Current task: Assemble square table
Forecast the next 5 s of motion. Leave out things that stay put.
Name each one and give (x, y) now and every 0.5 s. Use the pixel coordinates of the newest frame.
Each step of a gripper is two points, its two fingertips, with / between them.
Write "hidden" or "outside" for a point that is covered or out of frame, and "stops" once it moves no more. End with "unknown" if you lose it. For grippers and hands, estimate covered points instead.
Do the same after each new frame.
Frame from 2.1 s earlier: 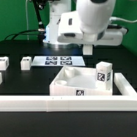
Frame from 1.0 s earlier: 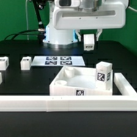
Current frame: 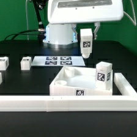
white table leg: (86, 43) (78, 48) (71, 50) (63, 52) (57, 53) (54, 55) (57, 59) (58, 62) (60, 66) (62, 66) (62, 66)
gripper: (81, 40)/(91, 39) (72, 45)/(83, 45) (68, 45)/(79, 45) (50, 46)/(61, 47) (48, 47)/(59, 47) (49, 52)/(60, 52) (49, 54)/(61, 55) (53, 58)/(64, 59) (54, 61)/(65, 62) (56, 62)/(67, 63) (56, 62)/(67, 63)

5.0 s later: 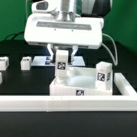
white table leg: (62, 66) (62, 68) (62, 70) (62, 70) (60, 71) (59, 71) stops
gripper: (56, 62)/(67, 63) (56, 63)/(67, 64) (57, 66)/(67, 67) (56, 66)/(67, 67) (51, 67)/(73, 68) (50, 67)/(74, 69) (47, 60)/(72, 61) (46, 65)/(71, 66) (49, 64)/(74, 63) (43, 66)/(68, 67) (44, 67)/(69, 68)

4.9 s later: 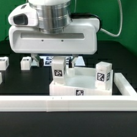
white table leg: (59, 71) (59, 71) (59, 72) (59, 72) (61, 69) (61, 69) (63, 69) (69, 70) (71, 70) stops
white square tabletop: (83, 83) (83, 83) (83, 83) (83, 83) (84, 82) (84, 82) (86, 82) (91, 81) stops
white table leg: (103, 76) (103, 76) (103, 76) (103, 76) (103, 75) (104, 75) (107, 74) (112, 72) stops
gripper: (43, 66)/(68, 67) (47, 67)/(72, 68) (53, 68)/(65, 68) (53, 68)/(64, 68) (55, 65)/(66, 66) (55, 65)/(66, 66) (57, 65)/(66, 67) (65, 65)/(70, 68) (71, 65)/(73, 69) (66, 64)/(78, 70) (62, 65)/(82, 69)

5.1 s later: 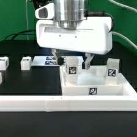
gripper: (62, 65)/(83, 68) (61, 65)/(85, 66) (64, 67)/(85, 66) (68, 67)/(79, 66) (65, 67)/(76, 67) (67, 67)/(77, 69) (69, 67)/(76, 69) (64, 65)/(81, 70) (62, 66)/(85, 69) (60, 68)/(85, 67) (60, 68)/(83, 66)

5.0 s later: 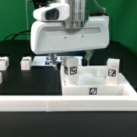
gripper: (60, 68)/(83, 66) (66, 68)/(76, 67) (66, 68)/(76, 67) (66, 67)/(76, 68) (68, 67)/(75, 70) (69, 67)/(74, 70) (66, 66)/(85, 70) (62, 67)/(86, 69) (61, 68)/(85, 67) (64, 67)/(78, 66) (66, 67)/(76, 66)

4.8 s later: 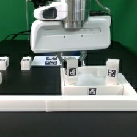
gripper: (66, 67)/(76, 66) (65, 67)/(76, 67) (66, 67)/(76, 68) (67, 66)/(73, 69) (68, 66)/(73, 70) (63, 66)/(80, 70) (61, 67)/(85, 69) (60, 68)/(85, 68) (59, 68)/(83, 67) (66, 68)/(76, 68) (64, 68)/(75, 68)

